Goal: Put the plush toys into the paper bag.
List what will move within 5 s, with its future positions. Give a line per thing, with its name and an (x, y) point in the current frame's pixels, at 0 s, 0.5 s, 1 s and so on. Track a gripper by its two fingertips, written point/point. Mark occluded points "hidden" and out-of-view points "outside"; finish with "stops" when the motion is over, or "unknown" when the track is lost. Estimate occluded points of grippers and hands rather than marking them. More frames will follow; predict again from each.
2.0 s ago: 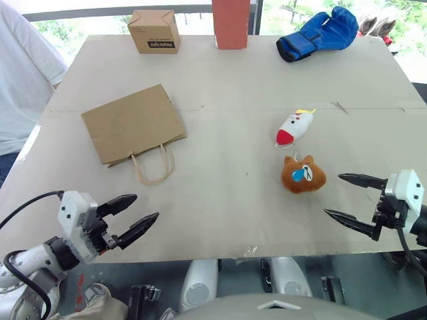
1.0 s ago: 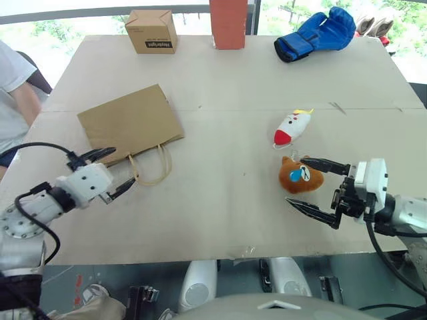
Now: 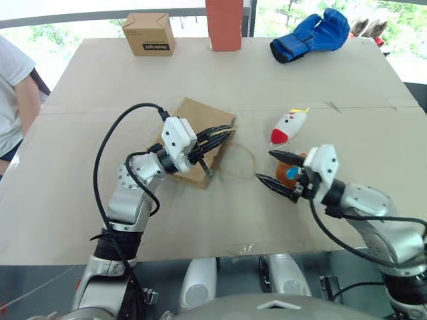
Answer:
brown paper bag: (193, 142) (196, 143) (185, 142) (185, 144) (177, 132) (185, 135) (194, 138) (204, 141) (201, 144) (195, 146) (191, 144)
brown bear plush toy: (297, 173) (293, 172) (293, 172) (293, 172) (293, 172) (274, 166) (251, 159) (228, 151) (216, 154) (209, 155) (204, 153)
left gripper: (232, 126)/(234, 130) (223, 109)/(225, 112) (192, 75)/(195, 77) (182, 85)/(185, 87) (191, 85)/(193, 87) (204, 86)/(206, 88) (215, 88)/(217, 91) (225, 91)/(228, 94) (220, 92)/(222, 95) (206, 91)/(209, 94) (196, 87)/(198, 89)
right gripper: (268, 152)/(255, 174) (221, 154)/(218, 159) (187, 157)/(185, 162) (189, 148)/(185, 161) (240, 119)/(222, 148) (252, 130)/(237, 152) (240, 137)/(231, 151) (228, 143)/(225, 149) (238, 139)/(234, 145) (262, 127)/(257, 137) (277, 123)/(273, 129)

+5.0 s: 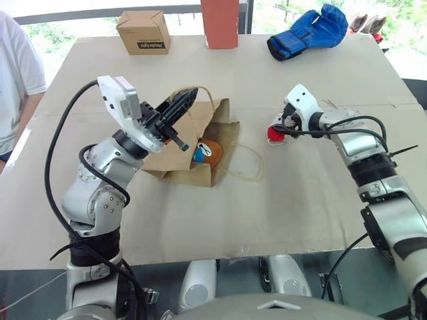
brown paper bag: (191, 144) (191, 141) (194, 137) (197, 137) (197, 146) (185, 163) (181, 163) (196, 150) (200, 147) stops
brown bear plush toy: (204, 153) (204, 151) (206, 145) (206, 143) hidden hidden hidden (207, 153) stops
white and red plush toy: (282, 125) (288, 123) (253, 123) (224, 125) (225, 125) hidden (205, 147) (218, 138) (220, 135) stops
left gripper: (196, 87)/(198, 89) (199, 82)/(202, 84) (208, 77)/(211, 80) (219, 77)/(221, 80) (224, 84)/(226, 88) (226, 90)/(228, 93) (206, 91)/(208, 94) (195, 73)/(197, 76) (192, 72)/(194, 75) (187, 74)/(189, 77) (187, 74)/(189, 77)
right gripper: (277, 123)/(273, 129) (284, 116)/(281, 122) (252, 114)/(249, 119) (222, 114)/(219, 119) (214, 121)/(212, 126) (198, 136)/(197, 142) (219, 133)/(207, 155) (258, 147)/(242, 156) (254, 153)/(249, 156) (263, 161)/(254, 167) (257, 131)/(254, 134)

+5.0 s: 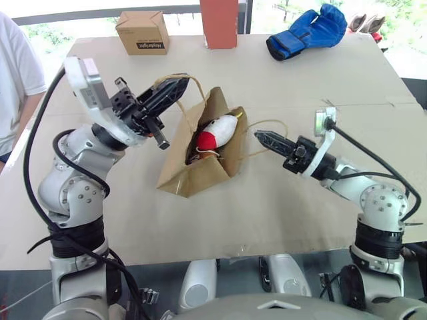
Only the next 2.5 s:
brown paper bag: (202, 145) (217, 133) (217, 133) (217, 133) (216, 131) (226, 133)
brown bear plush toy: (206, 153) (222, 143) (221, 143) (221, 143) hidden hidden
white and red plush toy: (218, 133) (232, 126) (230, 126) (230, 125) (222, 121) hidden
left gripper: (187, 74)/(189, 77) (186, 73)/(189, 75) (181, 110)/(194, 120) (180, 142)/(204, 156) (181, 135)/(216, 146) (207, 129)/(211, 131)
right gripper: (257, 131)/(254, 134) (251, 103)/(249, 107) (249, 133)/(246, 140) (236, 154)/(234, 157) (213, 151)/(211, 155) (253, 146)/(246, 159)

